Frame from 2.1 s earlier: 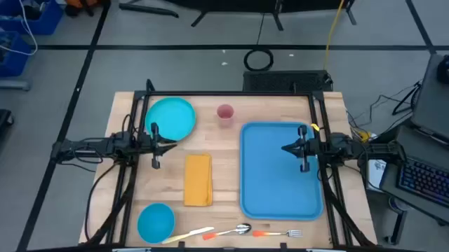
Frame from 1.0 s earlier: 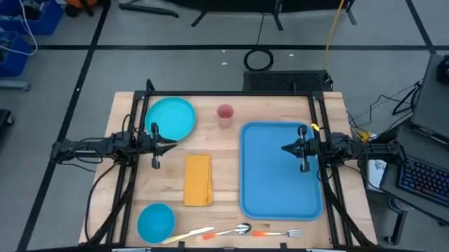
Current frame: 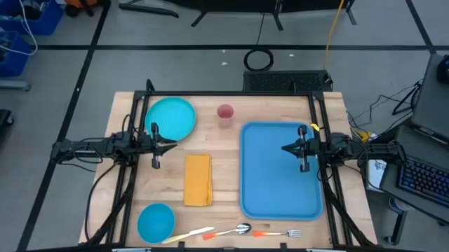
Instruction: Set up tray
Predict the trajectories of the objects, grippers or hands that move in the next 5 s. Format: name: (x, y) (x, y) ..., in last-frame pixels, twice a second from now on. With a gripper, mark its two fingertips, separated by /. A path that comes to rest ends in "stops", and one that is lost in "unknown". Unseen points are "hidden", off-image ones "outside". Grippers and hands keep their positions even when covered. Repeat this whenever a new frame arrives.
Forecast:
robot's right gripper: (281, 149)/(281, 149) (281, 149)/(281, 149) (281, 149)/(281, 149) (281, 147)/(281, 147) (291, 139)/(291, 139) (290, 138)/(290, 138) (275, 142)/(275, 142) (256, 155)/(256, 155) (226, 156)/(226, 156) (214, 135)/(214, 135) (203, 145)/(203, 145)

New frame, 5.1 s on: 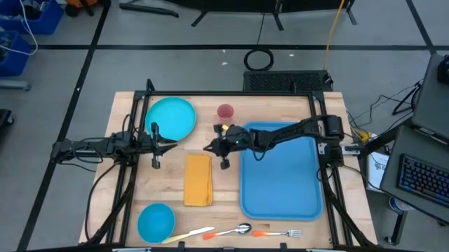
teal plate: (170, 119) (170, 119) (170, 119) (170, 119) (170, 119) (170, 119) (170, 119) (171, 118) (172, 117) (181, 111) (186, 103)
robot's right gripper: (203, 149)/(203, 149) (196, 148)/(196, 148) (198, 146)/(197, 140) (196, 139)/(196, 133) (190, 138)/(189, 132) (189, 137)/(188, 131) (190, 133)/(189, 127) (189, 135)/(188, 129) (190, 136)/(189, 132) (189, 132)/(189, 131) (190, 129)/(190, 129)

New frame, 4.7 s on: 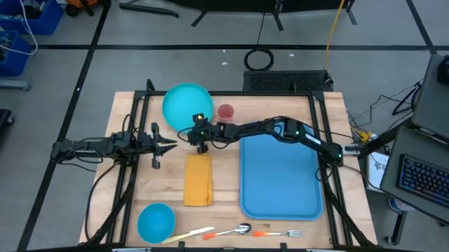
teal plate: (187, 107) (186, 99) (184, 92) (190, 83) (198, 74) (226, 94) (253, 114) (266, 141) (274, 151) (277, 158) (279, 162)
robot's right gripper: (190, 130)/(190, 130) (188, 125)/(188, 125) (186, 118)/(186, 118) (186, 110)/(186, 110) (196, 104)/(196, 104) (220, 117)/(220, 117) (245, 137)/(245, 137) (255, 161)/(255, 161) (263, 173)/(263, 173) (266, 184)/(266, 184) (269, 189)/(269, 189)

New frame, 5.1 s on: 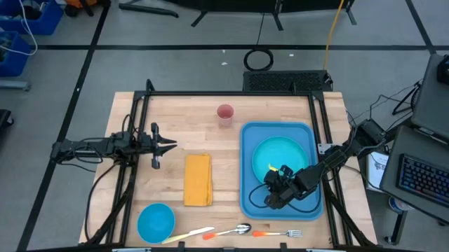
robot's right gripper: (269, 189)/(269, 189) (270, 191)/(270, 190) (269, 193)/(270, 190) (264, 194)/(266, 189) (237, 191)/(237, 185) (218, 197)/(216, 192) (198, 204)/(196, 200) (187, 214)/(183, 210) (182, 217)/(178, 214) (189, 212)/(185, 208) (204, 197)/(201, 192)

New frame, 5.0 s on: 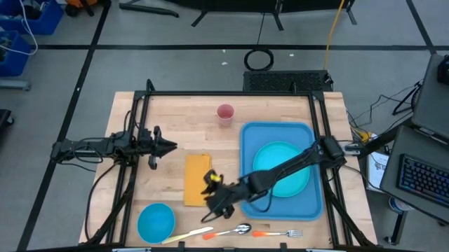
teal bowl: (156, 223) (156, 223) (156, 223) (156, 223) (156, 223) (156, 223) (156, 223) (156, 223) (157, 223) (160, 223) (172, 211)
robot's left gripper: (178, 144)/(177, 147) (176, 155)/(175, 157) (176, 172)/(175, 174) (172, 182)/(171, 186) (169, 197)/(168, 200) (171, 197)/(170, 200) (167, 204)/(164, 213) (164, 196)/(162, 205) (165, 197)/(164, 206) (165, 202)/(165, 204) (175, 192)/(175, 192)
robot's right gripper: (204, 197)/(201, 192) (214, 178)/(213, 173) (215, 174)/(214, 168) stops

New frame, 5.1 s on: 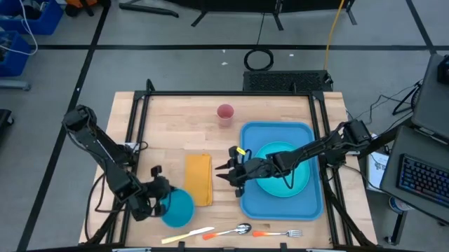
teal bowl: (175, 208) (193, 184) (209, 173) (225, 163) (242, 156) (259, 155) (269, 158) (271, 158) (272, 157) (273, 158) (276, 160)
robot's left gripper: (177, 187)/(178, 188) (192, 166)/(192, 166) (207, 148)/(207, 148) (222, 145)/(222, 145) (240, 140)/(240, 141) (256, 140)/(256, 140) (265, 144)/(265, 144) (267, 137)/(267, 138) (266, 141)/(266, 141) (267, 143)/(267, 143) (271, 145)/(271, 146)
robot's right gripper: (216, 174)/(215, 169) (224, 176)/(224, 171) (232, 173)/(234, 168) (236, 179)/(237, 176) (246, 193)/(246, 193) (259, 204)/(259, 204) (264, 212)/(264, 212) (264, 216)/(264, 216) stops

